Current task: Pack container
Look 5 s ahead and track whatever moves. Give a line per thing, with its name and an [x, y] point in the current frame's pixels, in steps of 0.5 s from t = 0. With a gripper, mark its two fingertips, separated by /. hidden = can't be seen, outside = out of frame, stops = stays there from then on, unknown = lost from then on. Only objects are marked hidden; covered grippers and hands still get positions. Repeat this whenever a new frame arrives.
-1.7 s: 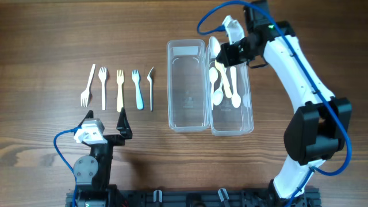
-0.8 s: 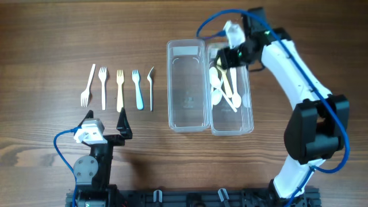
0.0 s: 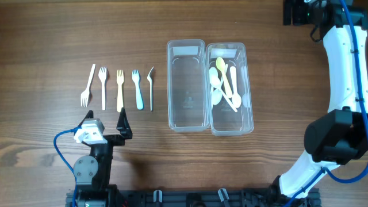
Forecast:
robot's left gripper: [93, 111]/[122, 109] [93, 111]/[122, 109] [91, 109]/[121, 107] [75, 94]/[106, 88] [77, 33]/[108, 23] [96, 47]/[124, 40] [106, 71]/[132, 66] [91, 70]/[118, 60] [101, 57]/[119, 51] [120, 74]/[128, 72] [117, 82]/[128, 80]

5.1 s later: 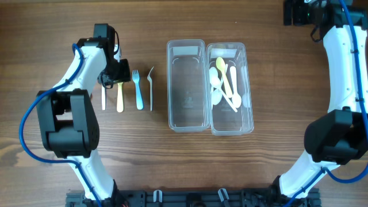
yellow plastic fork: [120, 91] [120, 91] [120, 91] [120, 91] [120, 91] [121, 91] [120, 84] [129, 66] [156, 52] [179, 68] [179, 78]
robot's left gripper: [116, 82]/[128, 80] [113, 81]/[127, 79] [114, 83]/[127, 81] [116, 88]/[128, 86] [116, 89]/[128, 87] [121, 88]/[123, 88] [122, 87]/[122, 87] [123, 60]/[124, 60] [157, 47]/[157, 47] [180, 55]/[185, 54] [171, 48]/[184, 44]

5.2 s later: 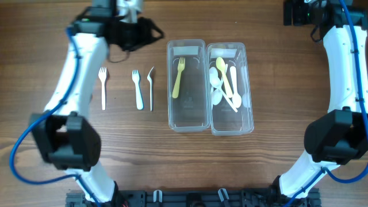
blue plastic fork: [137, 90] [137, 90] [137, 90] [137, 90] [138, 90] [139, 90] [137, 90] [136, 89] [138, 81] [161, 74] [184, 67]
robot's left gripper: [149, 40]/[160, 35] [125, 65]/[137, 60] [126, 72]/[137, 69] [127, 74]/[137, 71] [133, 76]/[145, 73] [133, 80]/[143, 78] [136, 78]/[140, 78] [135, 78]/[138, 77] [125, 56]/[129, 54] [149, 35]/[152, 33] [179, 49]/[183, 48]

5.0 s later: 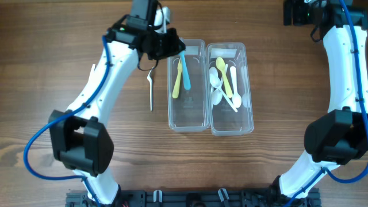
blue plastic fork: [184, 67] [188, 78] stops
white plastic fork: [151, 88] [151, 88] [151, 88] [151, 88] [151, 88] [149, 88] [146, 84] [155, 48] [185, 59] [196, 85] [199, 84]
robot's left gripper: [179, 49]/[183, 48] [167, 44]/[173, 42] [137, 55]/[144, 53] [140, 65]/[148, 64] [144, 74]/[152, 72] [146, 77]/[151, 76] [147, 75]/[147, 75] [151, 24]/[152, 24] [187, 44]/[189, 43] [182, 51]/[195, 49] [118, 49]/[131, 45]

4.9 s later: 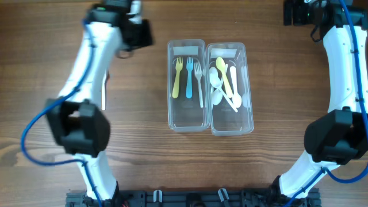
white plastic fork: [103, 87] [103, 87] [104, 87] [105, 87] [106, 86] [110, 72] [122, 54] [158, 34] [172, 52] [185, 70] [196, 84]
robot's left gripper: [137, 45]/[150, 41] [108, 70]/[121, 67] [98, 80]/[108, 77] [103, 83]/[113, 80] [106, 80]/[112, 79] [112, 77]/[113, 77] [113, 37]/[113, 36] [170, 28]/[171, 28] [179, 51]/[186, 50] [135, 50]/[151, 47] [84, 73]/[101, 70]

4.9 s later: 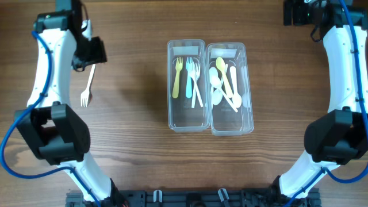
white plastic fork: [88, 87] [88, 87] [88, 87] [88, 87] [89, 87] [100, 60] [113, 28] [178, 47] [188, 70] [186, 83] [186, 94]
robot's left gripper: [87, 67]/[104, 63] [82, 85]/[97, 83] [78, 80]/[93, 79] [84, 86]/[100, 85] [92, 86]/[93, 86] [90, 81]/[90, 81] [121, 28]/[122, 28] [179, 48]/[180, 48] [190, 65]/[190, 65] [185, 72]/[194, 70] [169, 66]/[195, 60]

